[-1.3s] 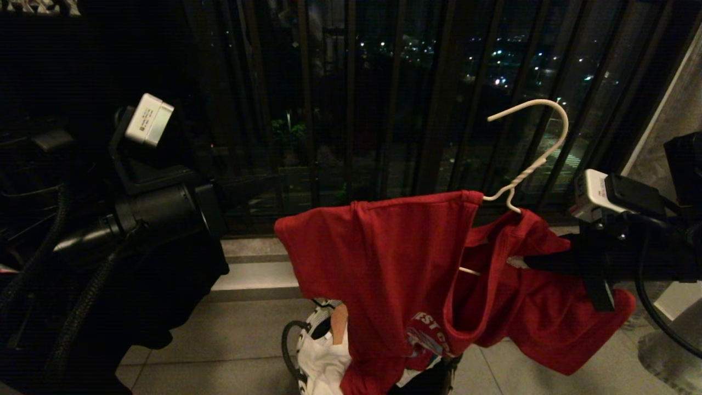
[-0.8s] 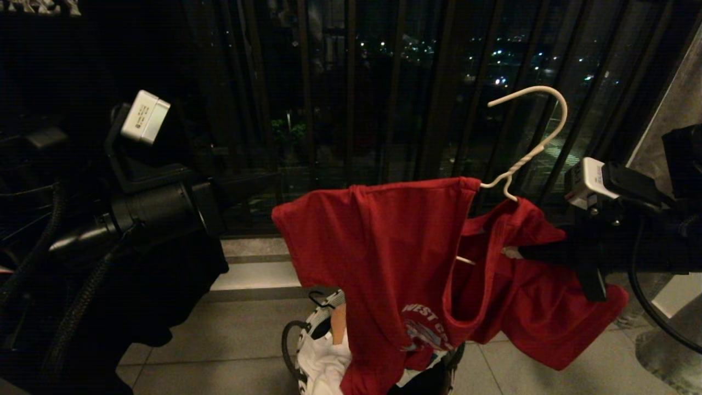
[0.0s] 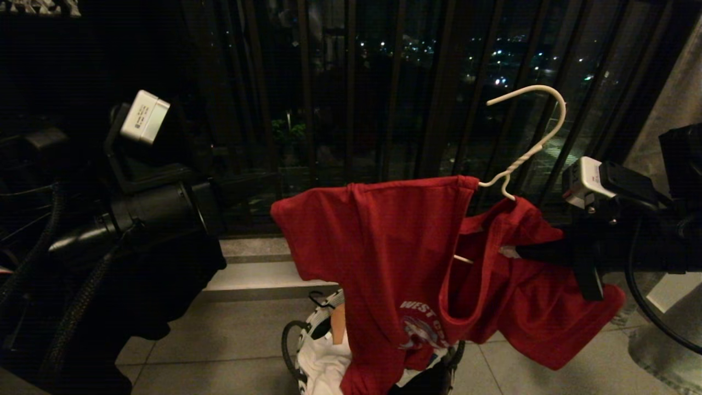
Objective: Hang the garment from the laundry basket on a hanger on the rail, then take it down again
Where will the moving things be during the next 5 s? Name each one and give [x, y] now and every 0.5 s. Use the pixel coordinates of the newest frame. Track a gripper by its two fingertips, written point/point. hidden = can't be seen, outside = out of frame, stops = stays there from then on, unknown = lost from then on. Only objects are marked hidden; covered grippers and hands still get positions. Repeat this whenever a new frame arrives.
red printed T-shirt: [437, 273] [435, 270] [434, 266] [433, 263] [431, 261] [430, 260] [430, 260] stops
white wire hanger: [477, 211] [477, 206] [476, 200] [476, 196] [474, 193] [474, 191] [474, 191] [474, 191] [474, 191] [472, 187] [471, 184]
robot's left gripper: [287, 180]/[288, 181] [288, 181]/[289, 181] [287, 179]/[288, 179] [290, 176]/[291, 177] [295, 181]/[296, 181] [293, 177]/[294, 177] [290, 172]/[291, 173] [288, 162]/[289, 163] [286, 163]/[287, 163] [279, 149]/[279, 148] [270, 125]/[271, 123]
robot's right gripper: [510, 253]/[511, 250] [509, 253]/[510, 249] [509, 244]/[509, 241] [508, 242]/[509, 239] [505, 241]/[506, 238] [505, 240]/[506, 237] [505, 240]/[506, 236] [505, 239]/[506, 236] [505, 239]/[505, 236] [503, 240]/[503, 237] [500, 231]/[501, 228]

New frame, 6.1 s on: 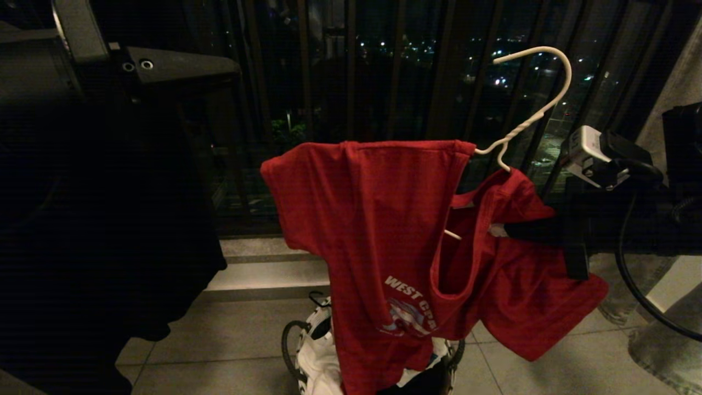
red printed T-shirt: [424, 252] [424, 253] [424, 252] [431, 242] [436, 231] [441, 221] [442, 218] [445, 216] [451, 216] [460, 219] [467, 227]
white wire hanger: [469, 179] [469, 180] [469, 178] [477, 163] [487, 146] [497, 131] [500, 126] [505, 124] [507, 124] [511, 123] [513, 131]
robot's left gripper: [250, 80]/[251, 77] [250, 79]/[250, 76] [252, 82]/[252, 79] [261, 111]/[262, 109] [267, 147]/[268, 146] [261, 160]/[262, 159] [217, 198]/[218, 197] [174, 220]/[176, 220] [158, 213]/[161, 213] [180, 205]/[183, 206] [184, 208]/[186, 208]
robot's right gripper: [499, 231]/[499, 228] [498, 232]/[499, 229] [498, 232]/[499, 229] [503, 220]/[504, 217] [514, 201]/[516, 198] [521, 195]/[522, 192] [523, 191]/[525, 189] [527, 189]/[529, 187] [530, 187]/[532, 185] [533, 187]/[535, 185] [539, 187]/[541, 184]

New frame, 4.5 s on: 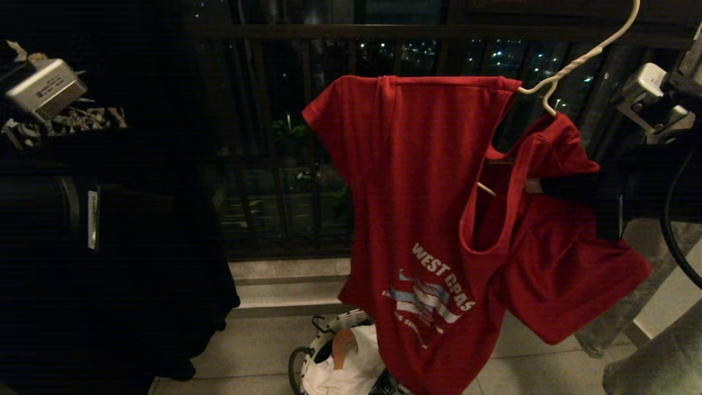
red printed T-shirt: [461, 219] [468, 227] [474, 235] [478, 244] [481, 249] [485, 243] [496, 225] [511, 200] [521, 186] [528, 183] [529, 185]
white wire hanger: [511, 123] [513, 131] [515, 139] [519, 148] [523, 153] [526, 146] [539, 125] [558, 99] [572, 83] [579, 79] [576, 77]
robot's right gripper: [534, 187]/[536, 185] [539, 187]/[541, 184] [541, 200]/[543, 197] [547, 208]/[549, 205] [549, 215]/[551, 212] [551, 210]/[553, 207] [565, 186]/[567, 184] [581, 166]/[584, 164] [595, 150]/[598, 149] [601, 147]/[604, 146] [608, 135]/[612, 134]

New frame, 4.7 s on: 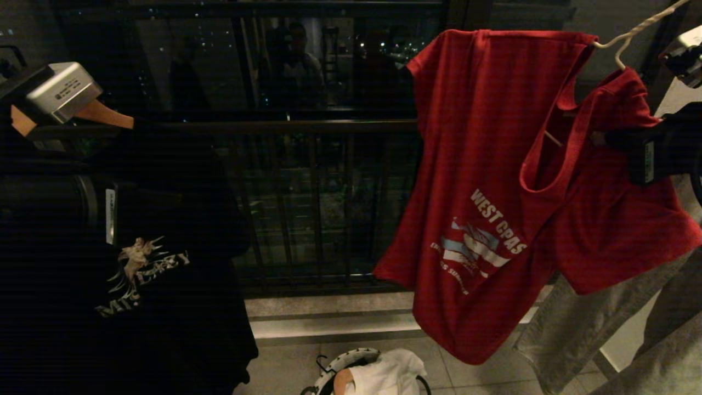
red printed T-shirt: [531, 183] [528, 186] [524, 189] [529, 185] [534, 180] [537, 181] [542, 194] [540, 204] [532, 210] [525, 216] [527, 221]
white wire hanger: [581, 78] [574, 77] [566, 76] [567, 71] [571, 67] [575, 68] [574, 79] [571, 88] [567, 94] [563, 100] [568, 104]
robot's left gripper: [188, 202]/[191, 203] [183, 198]/[185, 198] [174, 192]/[176, 192] [168, 188]/[170, 188] [166, 186]/[168, 186] [166, 186]/[168, 187] [164, 185]/[166, 185] [160, 182]/[162, 182] [158, 181]/[161, 181] [156, 180]/[158, 180] [153, 178]/[156, 179]
robot's right gripper: [603, 143]/[607, 142] [605, 136]/[609, 135] [593, 138]/[597, 136] [595, 135]/[599, 133] [600, 126]/[604, 124] [608, 131]/[612, 129] [612, 141]/[616, 139] [608, 142]/[621, 133] [594, 158]/[642, 125] [613, 167]/[681, 122] [648, 176]/outside

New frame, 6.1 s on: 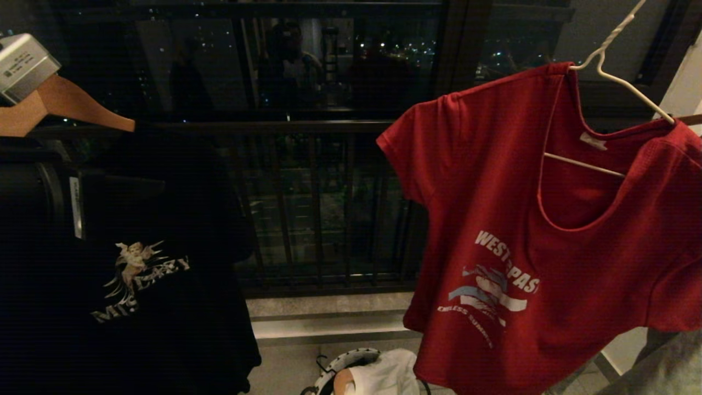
red printed T-shirt: [543, 228] [532, 217] [527, 214] [528, 218] [533, 221] [540, 221] stops
white wire hanger: [588, 110] [577, 106] [570, 105] [570, 105] [576, 107] [586, 110] [588, 110] [584, 108] [575, 106] [572, 106] [578, 109]
robot's left gripper: [173, 190]/[175, 190] [191, 202]/[193, 203] [214, 216]/[216, 216] [277, 200]/[279, 201] [332, 166]/[346, 171] [350, 136]/[376, 143] [367, 131]/[398, 141] [379, 136]/[412, 148] [385, 129]/[420, 143] [388, 134]/[422, 149] [388, 138]/[423, 152]
robot's right gripper: outside outside outside [668, 231]/[669, 230] [640, 241]/[641, 240] [635, 246]/[635, 245] [634, 248]/[635, 247] [639, 247]/[640, 246] [645, 247]/[646, 245] stops

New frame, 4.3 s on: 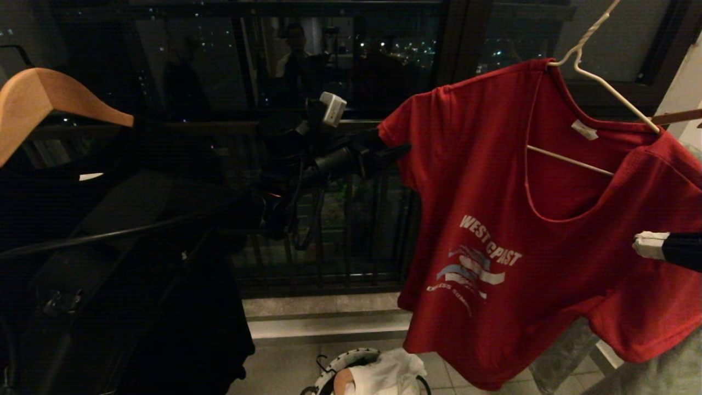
white wire hanger: [570, 104] [575, 108] [581, 110] [585, 110] [579, 108] [572, 106] [571, 105] [576, 107] stops
robot's left gripper: [387, 132]/[421, 147] [389, 136]/[424, 150] [387, 144]/[422, 159] [388, 150]/[409, 159] [396, 152]/[397, 153] [389, 160]/[390, 161] [386, 160]/[388, 161] [386, 160]/[388, 161] [384, 163]/[385, 164] [357, 165]/[378, 176] [359, 136]/[390, 154]
robot's right gripper: [645, 248]/[646, 246] [648, 248]/[648, 246] [651, 247]/[652, 246] [655, 245]/[656, 244] [664, 215]/[665, 214] [666, 209]/[667, 208] [668, 192]/[669, 191] [665, 187]/[666, 187] [665, 184]/[667, 183] stops

